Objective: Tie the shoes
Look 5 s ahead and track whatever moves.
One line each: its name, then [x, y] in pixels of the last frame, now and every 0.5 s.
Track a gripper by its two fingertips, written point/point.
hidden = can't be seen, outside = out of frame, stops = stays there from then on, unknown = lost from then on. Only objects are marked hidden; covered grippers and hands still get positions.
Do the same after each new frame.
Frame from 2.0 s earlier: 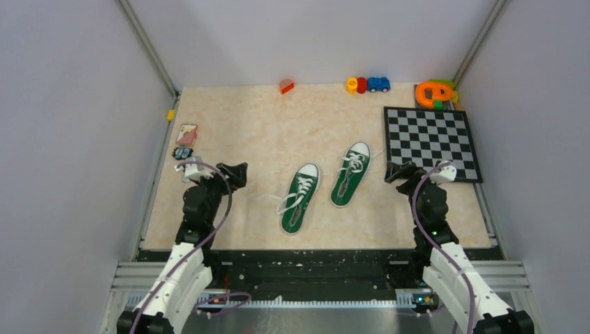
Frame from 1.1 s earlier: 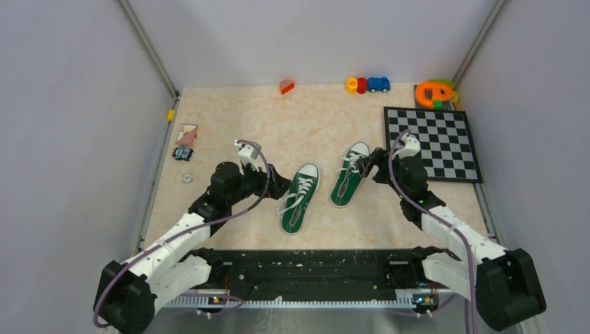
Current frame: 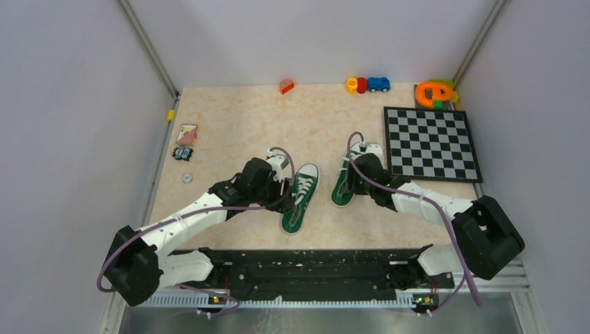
green sneaker with white laces: [301, 198] [301, 198] [301, 198] [307, 194] [318, 179] [319, 182] [319, 181] [316, 175] [313, 169] [314, 173] [314, 173]
green sneaker with white laces: [349, 173] [359, 158] [362, 146] stops
robot's left gripper: [281, 202]/[294, 206] [284, 204]/[298, 209] [286, 204]/[299, 208] [297, 202]/[297, 202] [313, 186]/[313, 186] [317, 188]/[317, 188] [316, 188]/[316, 188] [312, 187]/[312, 187] [311, 167]/[311, 167] [293, 184]/[304, 186] [274, 177]/[284, 176]
robot's right gripper: [347, 183]/[359, 184] [366, 160]/[366, 160] [358, 124]/[369, 124] [344, 165]/[358, 163] [330, 185]/[347, 182] [322, 192]/[335, 187] [330, 187]/[337, 185] [325, 178]/[325, 178] [324, 172]/[324, 172] [324, 181]/[329, 180] [316, 179]/[327, 177]

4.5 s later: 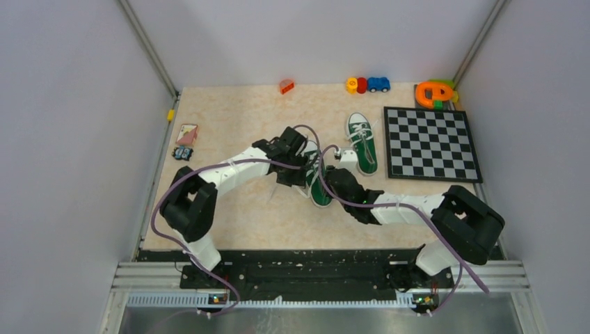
robot's left gripper: [293, 184]/[305, 186] [274, 177]/[284, 176] [274, 175]/[285, 175] [276, 184]/[277, 184] [266, 178]/[266, 178] [266, 172]/[266, 172] [265, 172]/[265, 172] [268, 170]/[268, 170] [260, 146]/[260, 146] [264, 137]/[264, 137] [311, 134]/[311, 134]
robot's right gripper: [324, 180]/[329, 180] [316, 179]/[327, 177] [296, 195]/[309, 195] [294, 195]/[306, 191] [292, 188]/[299, 184] [295, 187]/[300, 184] [298, 174]/[298, 174] [342, 158]/[342, 158] [364, 157]/[364, 157] [359, 148]/[359, 148] [345, 145]/[345, 145]

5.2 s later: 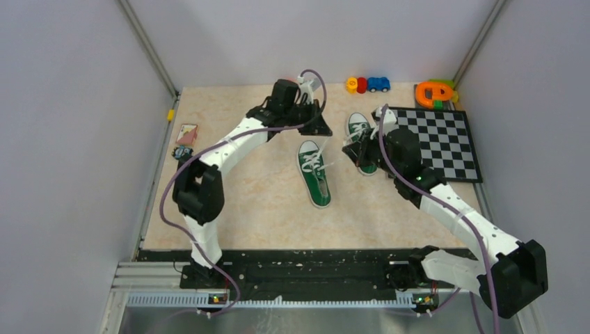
robot's left gripper: [332, 133]/[332, 133] [334, 154]/[351, 155] [300, 152]/[312, 155] [315, 155]/[322, 162] [314, 166]/[316, 169] [314, 167]/[314, 167] [310, 166]/[310, 166] [310, 160]/[310, 160] stops
robot's right gripper: [345, 147]/[345, 147] [347, 155]/[347, 155] [342, 150]/[342, 150] [338, 147]/[338, 147] [336, 147]/[336, 147] [324, 147]/[324, 147] [315, 161]/[315, 161] [312, 165]/[312, 165] stops

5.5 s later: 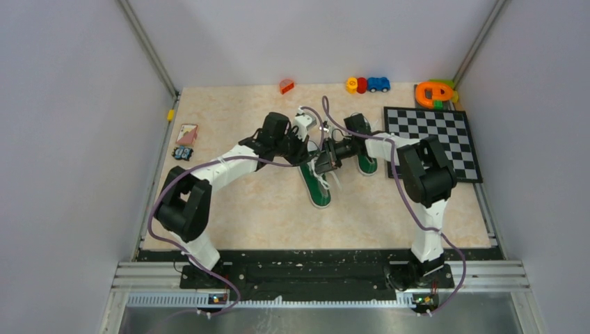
robot's left gripper: [309, 156]/[309, 156] [307, 155]/[310, 157] [296, 155]/[302, 156] [295, 179]/[296, 179] [311, 183]/[312, 183] [309, 181]/[310, 180] [306, 183]/[307, 182] [304, 174]/[306, 171] [308, 171]/[310, 167] stops

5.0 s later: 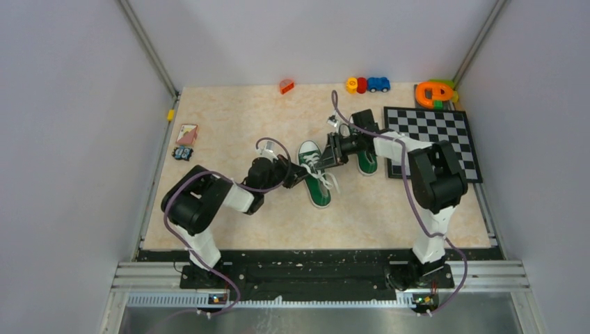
robot's left gripper: [311, 170]/[311, 170] [311, 171]/[311, 171] [312, 175]/[312, 175] [313, 174]/[313, 174] [303, 172]/[303, 172] [283, 184]/[283, 184] [281, 166]/[281, 166] [256, 172]/[256, 172] [248, 164]/[248, 164] [246, 162]/[249, 160] [259, 168]/[268, 168]
robot's right gripper: [316, 167]/[317, 167] [336, 168]/[340, 168] [336, 179]/[344, 177] [330, 178]/[333, 177] [335, 164]/[335, 164] [345, 163]/[345, 163] [365, 144]/[365, 144] [385, 161]/[385, 161] [403, 159]/[403, 159] [385, 172]/[395, 175] [340, 184]/[349, 183]

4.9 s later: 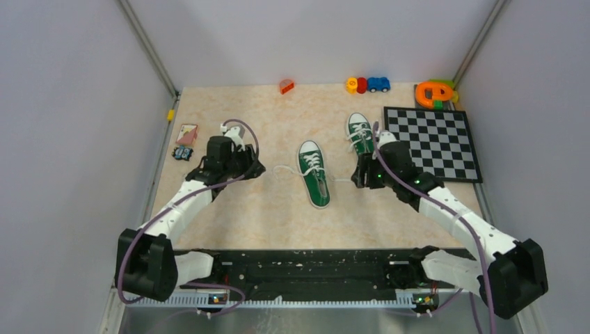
robot's left gripper: [255, 169]/[264, 168] [255, 169]/[266, 169] [257, 164]/[269, 165] [268, 147]/[282, 162] [275, 161]/[285, 179] [283, 159]/[289, 177] [287, 170]/[287, 170] [292, 170]/[292, 170] [292, 166]/[292, 166] stops
robot's right gripper: [352, 177]/[366, 176] [343, 196]/[343, 196] [324, 196]/[324, 196] [341, 175]/[341, 175] [345, 180]/[345, 180] [346, 180]/[346, 180] [347, 180]/[347, 180] [338, 174]/[338, 174] [307, 168]/[312, 163] [296, 163]/[299, 159] [296, 163]/[296, 163]

